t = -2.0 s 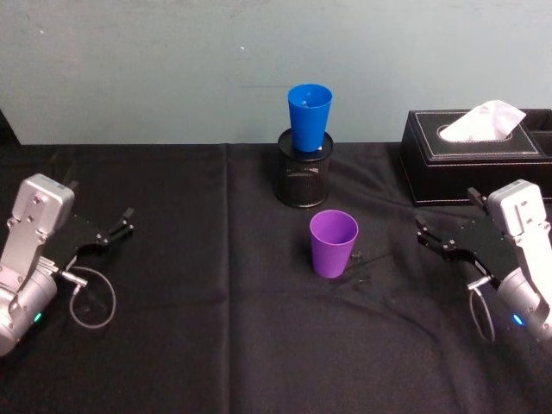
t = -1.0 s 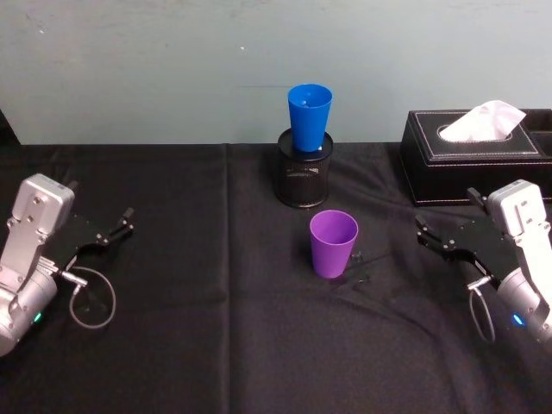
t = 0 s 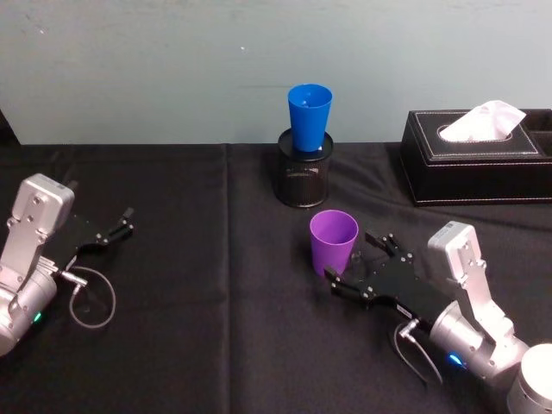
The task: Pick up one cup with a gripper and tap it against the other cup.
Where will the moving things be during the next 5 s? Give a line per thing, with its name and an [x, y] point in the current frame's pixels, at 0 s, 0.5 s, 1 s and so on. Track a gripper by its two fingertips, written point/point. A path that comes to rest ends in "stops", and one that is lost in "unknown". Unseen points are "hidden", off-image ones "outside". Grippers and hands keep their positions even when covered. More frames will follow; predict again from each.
purple plastic cup: [333, 242] [331, 241] [329, 241] [329, 240] [329, 239] [328, 238] [332, 208] [333, 191] stops
robot's right gripper: [328, 269]/[367, 235] [320, 248]/[361, 222] [306, 244]/[347, 220] [300, 239]/[340, 215] [298, 242]/[338, 218] [304, 238]/[334, 220] [306, 207]/[337, 188] [307, 184]/[339, 165] stops

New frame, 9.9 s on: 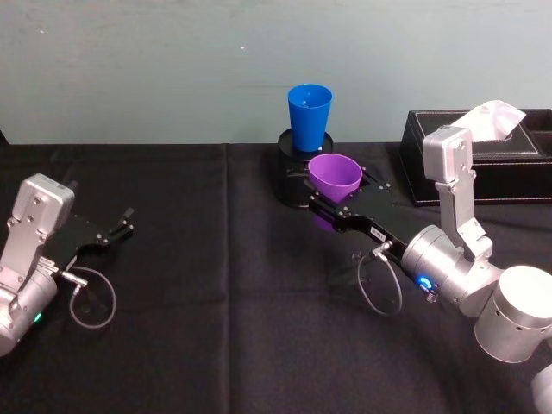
purple plastic cup: [333, 190] [333, 190] [333, 190] [333, 190] [329, 176] [322, 153] [317, 140] stops
robot's right gripper: [307, 186]/[339, 168] [307, 185]/[339, 168] [307, 185]/[339, 168] [307, 185]/[339, 168] [307, 168]/[340, 153] [296, 142]/[330, 130] [294, 130]/[328, 120] stops

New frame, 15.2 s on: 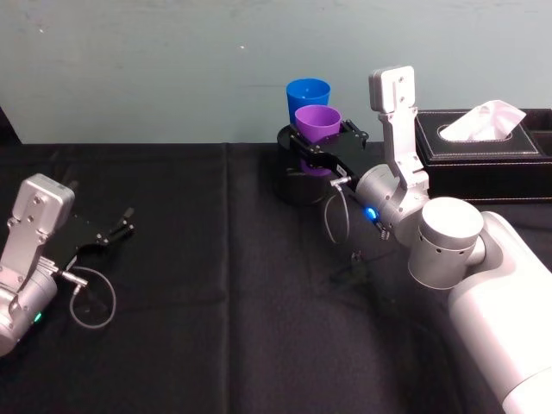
purple plastic cup: [317, 139] [317, 139] [317, 139] [328, 180] [336, 218] [336, 237] [331, 241] stops
robot's right gripper: [294, 129]/[327, 120] [294, 129]/[327, 119] [294, 129]/[328, 120] [299, 151]/[334, 139] [314, 215]/[350, 202] [309, 232]/[343, 220] [299, 235]/[344, 218] [333, 194]/[387, 177] [408, 190]/[465, 180] [406, 194]/[462, 183] unknown

